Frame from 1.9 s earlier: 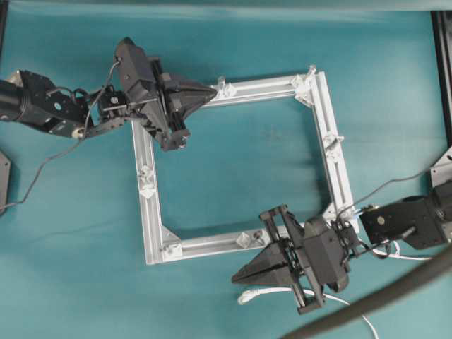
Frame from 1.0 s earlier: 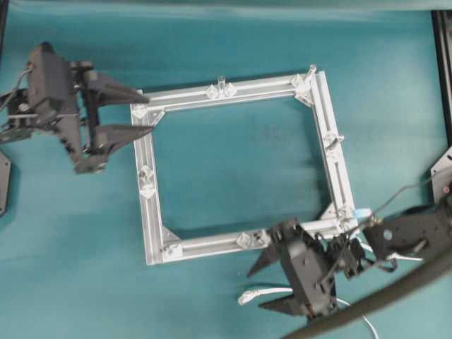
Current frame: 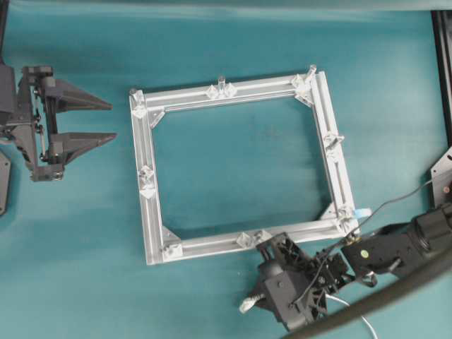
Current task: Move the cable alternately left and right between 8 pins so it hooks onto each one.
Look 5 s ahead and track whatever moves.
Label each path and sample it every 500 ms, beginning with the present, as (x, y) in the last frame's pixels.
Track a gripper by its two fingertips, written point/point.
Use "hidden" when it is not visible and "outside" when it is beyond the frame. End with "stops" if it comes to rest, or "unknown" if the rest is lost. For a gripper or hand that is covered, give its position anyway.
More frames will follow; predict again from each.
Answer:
white cable: (367, 295) (373, 293) (369, 277) (359, 277) (350, 277) (339, 277) (322, 276) (306, 273) (300, 267) (299, 266) (294, 259)
left gripper: (112, 107)/(117, 135) (112, 112)/(115, 140) (112, 137)/(112, 166) (85, 133)/(84, 163) (57, 129)/(55, 159) (38, 128)/(36, 159) (54, 141)/(53, 171) (54, 147)/(52, 176) stops
right gripper: (249, 297)/(253, 303) (270, 280)/(273, 286) (273, 212)/(273, 216) (247, 227)/(247, 231) (221, 243)/(221, 247) (193, 263)/(193, 268) (157, 292)/(156, 296) (120, 274)/(119, 278) (119, 235)/(116, 239) (121, 230)/(118, 234) (130, 206)/(127, 210)

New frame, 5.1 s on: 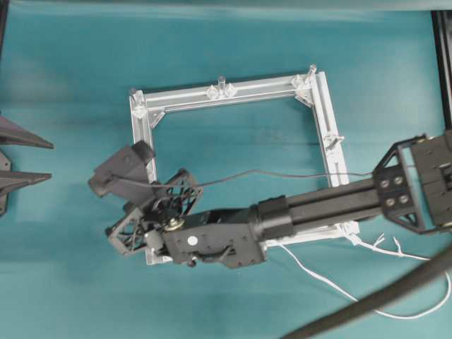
white cable: (293, 257) (282, 248) (272, 238) (261, 229) (251, 221) (244, 211) (243, 207) (242, 205) (238, 204) (235, 204) (229, 199)
right gripper: (132, 201)/(129, 205) (132, 171)/(129, 174) (132, 140)/(129, 144) (127, 114)/(124, 118) (109, 99)/(106, 103) (115, 67)/(111, 70) (136, 61)/(133, 64) (157, 80)/(153, 83) (154, 108)/(151, 112) (158, 133)/(156, 137) (189, 144)/(186, 148)

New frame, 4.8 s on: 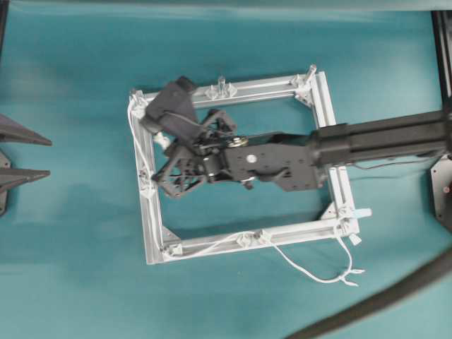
white cable: (232, 203) (223, 194) (220, 184) (220, 180) (220, 176) (220, 173) (220, 169) (220, 166) (221, 164) stops
right gripper: (171, 147)/(167, 150) (220, 140)/(217, 143) (252, 110)/(249, 114) (265, 95)/(263, 99) (275, 79)/(273, 83) (276, 63)/(275, 68) (287, 53)/(286, 57) (301, 47)/(299, 50) (311, 48)/(308, 51) (314, 63)/(312, 67) (314, 73)/(312, 76)

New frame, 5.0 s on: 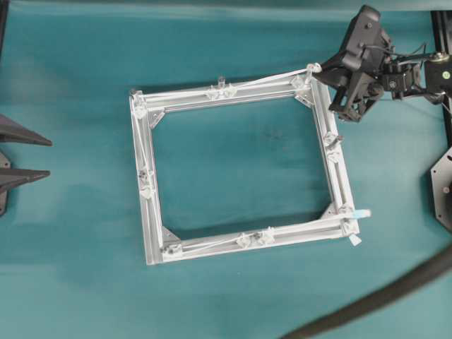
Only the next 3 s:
right gripper: (314, 73)/(312, 76) (314, 75)/(312, 78) (309, 89)/(306, 111) (323, 87)/(318, 112) (344, 71)/(336, 96) (359, 89)/(352, 115) (371, 116)/(368, 144)

